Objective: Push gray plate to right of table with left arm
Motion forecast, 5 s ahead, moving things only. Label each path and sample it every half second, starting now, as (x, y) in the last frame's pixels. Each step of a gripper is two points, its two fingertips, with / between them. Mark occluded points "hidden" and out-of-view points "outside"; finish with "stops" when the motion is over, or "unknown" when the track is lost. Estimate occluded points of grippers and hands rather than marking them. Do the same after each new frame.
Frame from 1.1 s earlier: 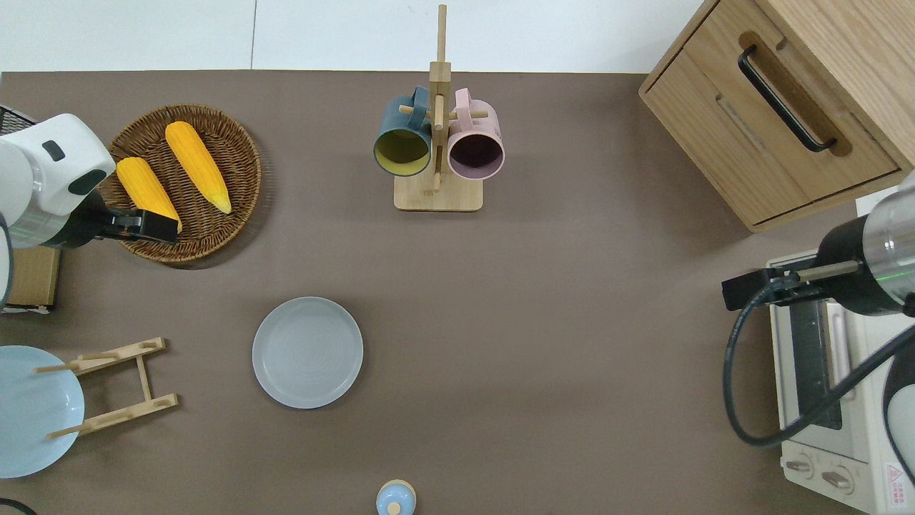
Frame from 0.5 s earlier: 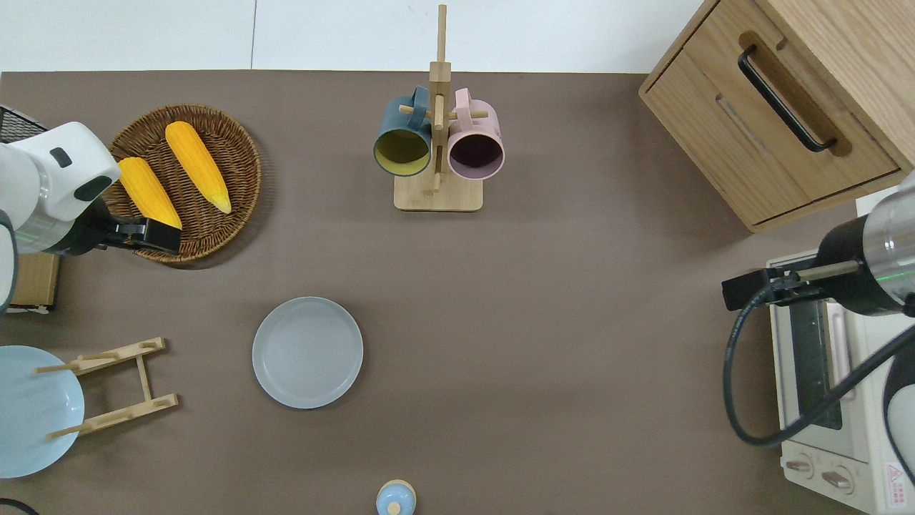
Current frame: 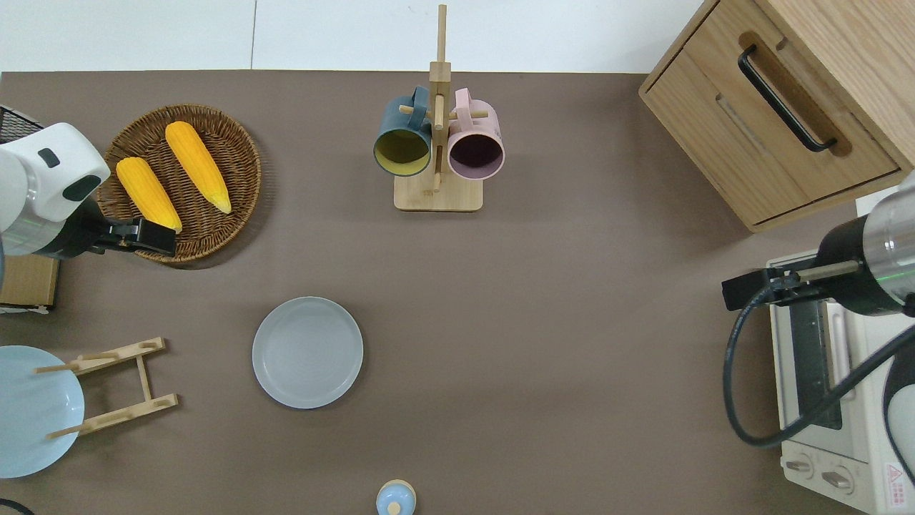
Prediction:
gray plate: (307, 352) (307, 352) (307, 352) (307, 352) (307, 352) (307, 352) (307, 352) (308, 352) (310, 353) (314, 353) (342, 357)
robot's left gripper: (171, 249)/(106, 247) (181, 270)/(117, 267) (203, 298)/(143, 297) (233, 323)/(177, 323) (254, 341)/(201, 342) (272, 350)/(221, 352) (277, 354)/(227, 355) (283, 354)/(236, 356) (267, 353)/(259, 353) (265, 352)/(262, 353) (286, 355)/(283, 355)

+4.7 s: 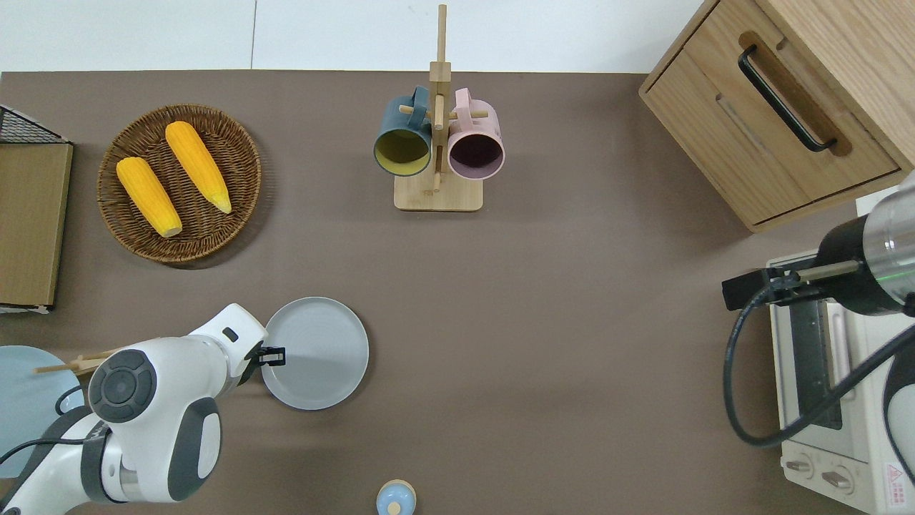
gray plate: (315, 353) (355, 358) (396, 363) (451, 367) (512, 370) (556, 371) (580, 368) stops
robot's left gripper: (268, 353)/(265, 353) (296, 357)/(293, 357) (336, 367)/(334, 367) (404, 375)/(402, 375) (468, 383)/(466, 384) (513, 382)/(510, 383) (531, 382)/(524, 384) (539, 376)/(500, 389) (510, 350)/(458, 363) (441, 323)/(379, 335) (305, 293)/(236, 303)

